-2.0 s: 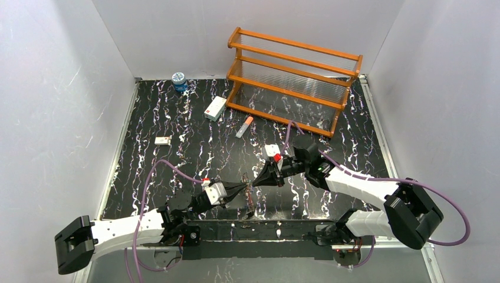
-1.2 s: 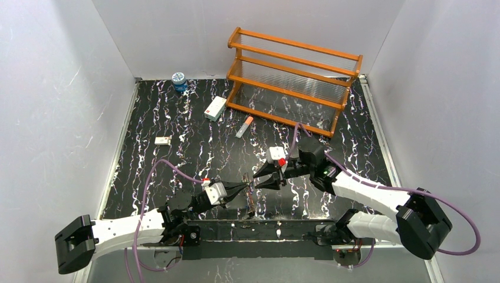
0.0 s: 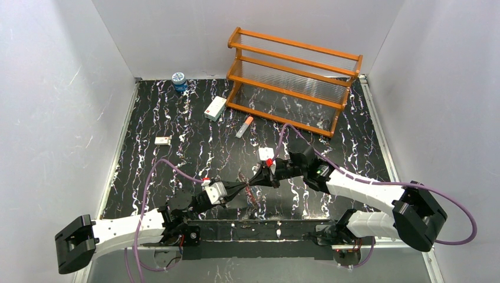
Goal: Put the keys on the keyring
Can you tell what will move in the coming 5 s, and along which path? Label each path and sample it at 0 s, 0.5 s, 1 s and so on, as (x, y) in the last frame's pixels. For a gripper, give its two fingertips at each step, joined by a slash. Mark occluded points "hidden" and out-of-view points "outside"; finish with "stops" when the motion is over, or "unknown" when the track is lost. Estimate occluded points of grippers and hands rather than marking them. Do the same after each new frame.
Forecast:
key with green tag: hidden hidden (248, 184) hidden hidden (259, 185) hidden hidden hidden hidden hidden
key with black tag: (250, 213) hidden hidden hidden hidden (238, 212) (241, 211) (244, 209) (246, 207) (248, 208) (252, 208)
robot's right gripper: (248, 182)/(248, 182) (254, 181)/(254, 181) (255, 185)/(255, 185) (253, 186)/(253, 186) (253, 188)/(253, 188) (256, 190)/(255, 179) (260, 184)/(259, 175) (257, 183)/(256, 176) (255, 180)/(254, 178) (255, 179)/(255, 179) (254, 187)/(254, 185)

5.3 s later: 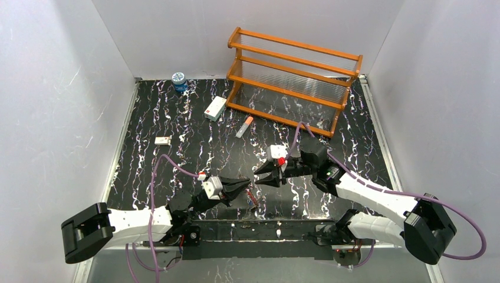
key with black tag: (254, 209) (259, 205) (256, 208) (252, 212) (255, 209) (255, 208) (256, 209) (256, 209) (258, 206) (264, 200) (268, 197)
robot's left gripper: (250, 179)/(251, 180) (250, 179)/(251, 180) (252, 181)/(252, 183) (251, 181)/(252, 182) (249, 178)/(250, 179) (249, 178)/(250, 179) (250, 179)/(251, 180) (250, 179)/(251, 180) (250, 178)/(251, 179) (242, 168)/(251, 179) (240, 175)/(248, 186)

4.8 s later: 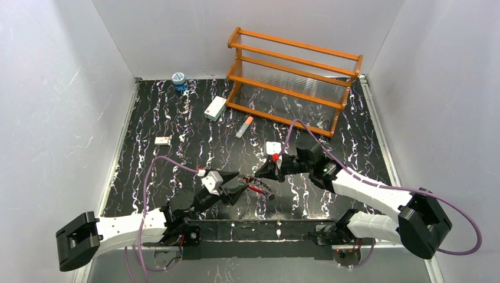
key with black tag: (271, 196) (263, 198) (247, 209) (250, 213) (250, 214) (251, 214) (251, 213) (253, 209) (254, 206) (259, 204) (260, 204)
robot's left gripper: (240, 172)/(248, 183) (238, 177)/(246, 188) (236, 179)/(242, 188) (234, 176)/(238, 187) (240, 180)/(243, 187) (245, 183)/(245, 185) (243, 180)/(244, 183) (243, 183)/(243, 184) (243, 184)/(244, 185) (245, 180)/(246, 181) (245, 181)/(246, 182)
robot's right gripper: (254, 175)/(254, 175) (254, 175)/(254, 175) (246, 180)/(246, 180) (244, 184)/(244, 184) (243, 186)/(243, 186) (245, 185)/(245, 185) (245, 183)/(245, 183) (247, 183)/(247, 177) (249, 183)/(249, 176) (248, 186)/(247, 180) (250, 182)/(250, 171)

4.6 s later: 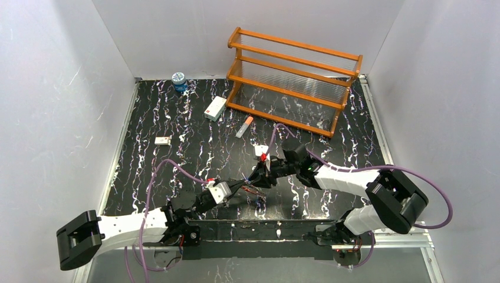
key with green tag: hidden hidden hidden hidden hidden hidden hidden (233, 190) (231, 184) (229, 178) (237, 178)
key with blue tag: (259, 201) (257, 201) (257, 202) (258, 202) (257, 203) (258, 204) (258, 205) (259, 204) (260, 196) (258, 189) (255, 197)
robot's right gripper: (248, 185)/(248, 180) (250, 182)/(250, 173) (249, 183)/(249, 183) (250, 186)/(250, 186) (252, 184)/(252, 175) (251, 184)/(250, 174) (248, 187)/(247, 181) (248, 184)/(248, 184) (251, 173)/(251, 173) (252, 183)/(252, 183) (248, 186)/(248, 186)

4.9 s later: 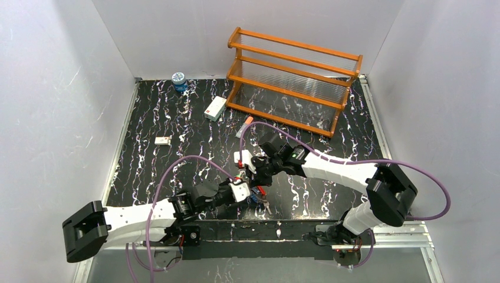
large metal keyring with red grip: (257, 192) (256, 192) (255, 191) (253, 189) (250, 187) stops
key with black tag: (264, 204) (264, 204) (263, 203) (262, 203) (261, 201) (262, 198) (260, 199) (253, 206) stops
robot's right gripper: (249, 186)/(249, 186) (248, 186)/(248, 186) (247, 186)/(247, 186) (247, 187)/(246, 179) (251, 177)/(251, 169) (249, 178)/(249, 178) (248, 179)/(248, 179) (247, 182)/(247, 182) (250, 185)/(250, 174) (251, 180)/(251, 171) (248, 183)/(247, 176)

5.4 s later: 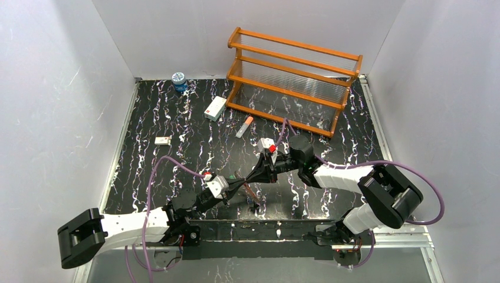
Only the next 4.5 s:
large metal keyring with red grip: (248, 188) (252, 187) (255, 187) (258, 190) (258, 193) (256, 193) (253, 190) stops
key with blue tag: (254, 205) (259, 201) (259, 196) (259, 189) (255, 191) (255, 191) (254, 195) (254, 198) (255, 200) (256, 202)
key with black tag: (255, 206) (260, 203) (260, 200) (263, 196) (262, 201) (261, 202) (260, 202) (259, 203) stops
robot's left gripper: (245, 179)/(246, 180) (240, 172)/(247, 182) (238, 173)/(245, 184) (240, 184)/(244, 191) (244, 188)/(245, 191) (244, 188)/(244, 189) stops

